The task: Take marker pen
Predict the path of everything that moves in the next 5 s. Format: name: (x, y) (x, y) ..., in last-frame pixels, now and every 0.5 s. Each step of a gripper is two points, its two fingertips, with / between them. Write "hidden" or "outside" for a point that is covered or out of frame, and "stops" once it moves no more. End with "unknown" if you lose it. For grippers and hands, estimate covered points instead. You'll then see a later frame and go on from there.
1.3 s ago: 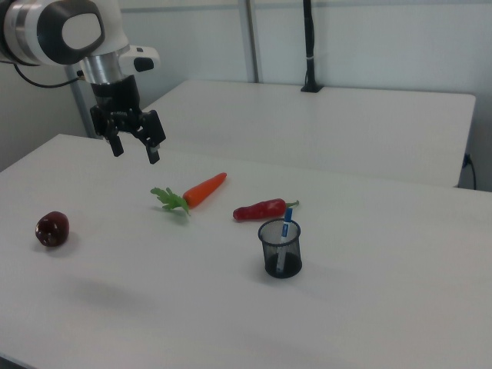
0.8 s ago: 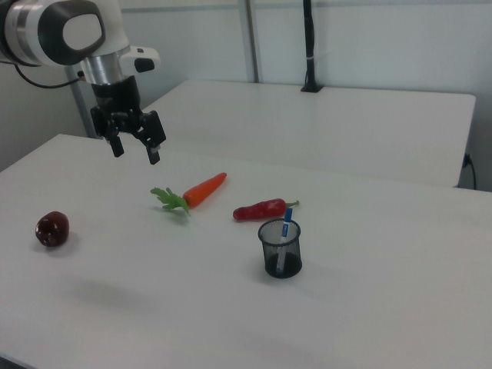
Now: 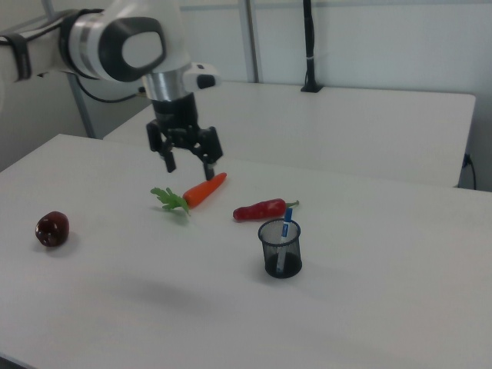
blue and white marker pen: (284, 240) (284, 240) (284, 240) (284, 238) (284, 227) (284, 216) (268, 200) (240, 181) (198, 195) (151, 219) (123, 238)
gripper: (210, 178)/(175, 171) (280, 197)/(242, 193) (304, 217)/(273, 213) (301, 219)/(285, 216) (293, 214)/(287, 213) (294, 199)/(288, 198) (293, 169)/(286, 168) (263, 149)/(257, 148) (192, 157)/(186, 156) (142, 189)/(136, 188) (143, 219)/(138, 218)

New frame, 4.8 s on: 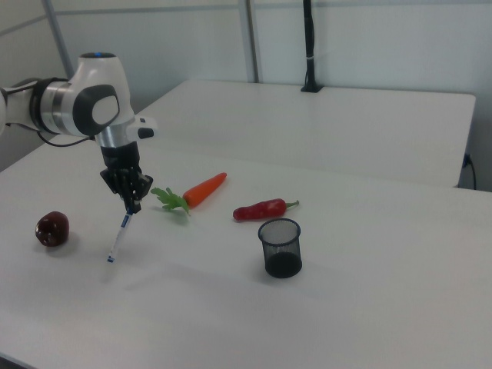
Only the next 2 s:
blue and white marker pen: (121, 234) (127, 245) (134, 256) stops
gripper: (137, 211)/(132, 209) (149, 227)/(142, 225) (160, 226)/(138, 220) (162, 192)/(133, 188) (157, 166)/(125, 163)

